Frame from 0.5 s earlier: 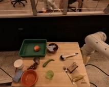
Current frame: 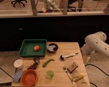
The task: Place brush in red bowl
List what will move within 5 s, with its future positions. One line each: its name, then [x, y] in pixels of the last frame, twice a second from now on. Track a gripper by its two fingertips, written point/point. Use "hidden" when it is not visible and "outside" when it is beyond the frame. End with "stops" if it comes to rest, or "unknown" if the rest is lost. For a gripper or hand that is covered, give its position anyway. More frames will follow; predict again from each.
robot gripper: [85, 65]/[87, 62] [84, 65]/[85, 62] [83, 65]/[84, 61] [81, 64]/[82, 60] [80, 64]/[81, 60] [79, 64]/[79, 59] [78, 64]/[78, 59] [77, 64]/[76, 58] [76, 64]/[75, 57] [75, 63]/[74, 57] [74, 64]/[73, 57]

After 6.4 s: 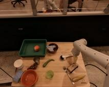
white dish brush with black bristles: [68, 57] [69, 57] [69, 57] [69, 57] [69, 57] [69, 57] [70, 57] [69, 57] [68, 57] [66, 58] [65, 58]
robot gripper: [74, 64]/[73, 57] [70, 61]/[69, 58] [73, 61]/[73, 55] [74, 60]/[74, 55] [73, 60]/[72, 55] [72, 59]/[71, 55] [71, 58]/[70, 56] [70, 58]/[69, 56] [69, 58]/[68, 56] [67, 58]/[67, 56] [66, 58]/[65, 56]

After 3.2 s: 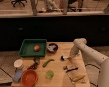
white dish brush with black bristles: [70, 57] [68, 57] [67, 57] [66, 58] [64, 58] [63, 58] [62, 58] [60, 58] [59, 58] [58, 58] [57, 58]
robot gripper: [71, 58]/[70, 56] [69, 58]/[69, 56] [68, 58]/[67, 56] [67, 58]/[66, 56] [66, 58]/[65, 56] [65, 58]/[64, 56] [63, 58]/[63, 56] [62, 58]/[61, 56] [61, 58]/[60, 56] [60, 58]/[59, 56] [59, 58]/[58, 56]

